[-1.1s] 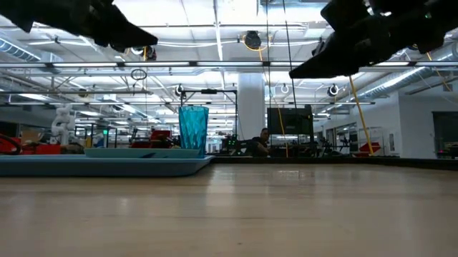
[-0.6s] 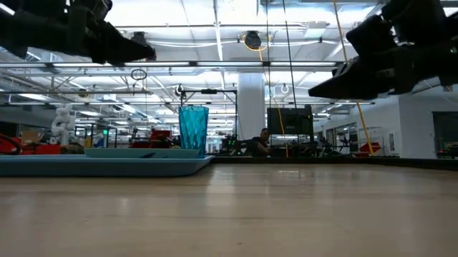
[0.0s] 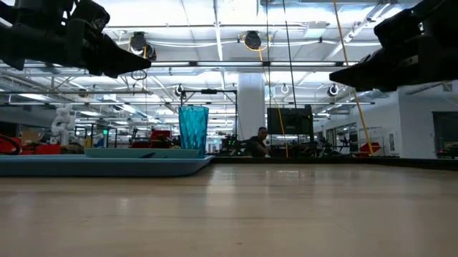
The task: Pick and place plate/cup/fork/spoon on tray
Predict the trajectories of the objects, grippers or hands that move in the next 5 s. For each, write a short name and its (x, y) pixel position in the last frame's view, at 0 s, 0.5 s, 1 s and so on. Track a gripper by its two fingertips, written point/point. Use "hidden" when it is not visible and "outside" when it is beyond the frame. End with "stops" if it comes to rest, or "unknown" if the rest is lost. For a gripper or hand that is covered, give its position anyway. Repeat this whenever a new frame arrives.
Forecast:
robot's left gripper: (151, 63)/(151, 63) (147, 69)/(147, 69) (136, 75)/(136, 75) (129, 72)/(128, 72) (120, 61)/(120, 61) (114, 62)/(114, 62) (114, 62)/(113, 62) (113, 62)/(113, 62) (113, 61)/(113, 61) (113, 65)/(113, 65) (104, 59)/(104, 59)
robot's right gripper: (337, 80)/(337, 80) (343, 71)/(343, 71) (344, 69)/(344, 69) (348, 64)/(348, 64) (356, 52)/(356, 52) (357, 51)/(357, 51) (367, 45)/(367, 45) (362, 60)/(362, 60) (362, 65)/(362, 65) stops

